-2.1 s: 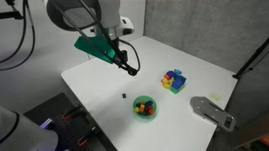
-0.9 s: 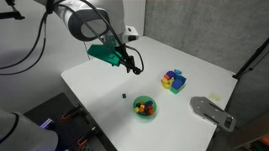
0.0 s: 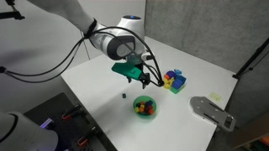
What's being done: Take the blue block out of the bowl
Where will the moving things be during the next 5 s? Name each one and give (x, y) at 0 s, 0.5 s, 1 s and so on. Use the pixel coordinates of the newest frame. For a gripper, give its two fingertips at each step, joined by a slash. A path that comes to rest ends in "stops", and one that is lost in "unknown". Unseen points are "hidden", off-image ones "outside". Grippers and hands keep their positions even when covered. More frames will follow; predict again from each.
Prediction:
gripper: (143, 88)/(130, 83) (147, 93)/(136, 87) (150, 98)/(139, 92) (151, 103)/(142, 96) (154, 104)/(146, 96) (157, 104)/(148, 96) (156, 101)/(147, 92) (148, 106)/(140, 98) (144, 109)/(137, 100) (147, 109)/(139, 100) (151, 108)/(143, 100)

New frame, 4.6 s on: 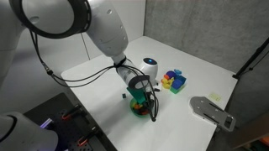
green bowl of blocks: (141, 106) (142, 107) (143, 107) (143, 107) (143, 107) (143, 107) (143, 107) (144, 109) (145, 109) stops
gripper: (148, 109)/(140, 100) (152, 108)/(143, 100) (154, 109)/(145, 101) (154, 109)/(145, 100) (152, 106)/(143, 98) (148, 110)/(140, 101) (146, 113)/(139, 103) (150, 116)/(143, 105) (154, 113)/(147, 103) (155, 109)/(147, 100) (153, 106)/(150, 103)

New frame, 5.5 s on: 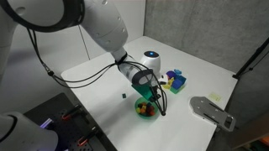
blue block: (151, 100) (142, 98) (133, 96) (124, 95) (122, 96) (122, 95) stops
gripper: (153, 101)/(150, 99) (145, 93)/(142, 91) (131, 92)/(128, 90) (125, 96)/(122, 94) (123, 98)/(120, 97) (123, 97)/(120, 95) (124, 96)/(121, 95) (128, 95)/(120, 92) (133, 91)/(123, 88) (139, 90)/(129, 85) (139, 89)/(128, 83)

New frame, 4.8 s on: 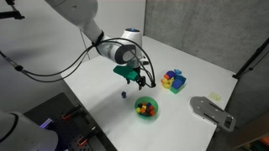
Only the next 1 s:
gripper: (140, 90)/(129, 84) (136, 87)/(126, 80) (135, 75)/(124, 67)

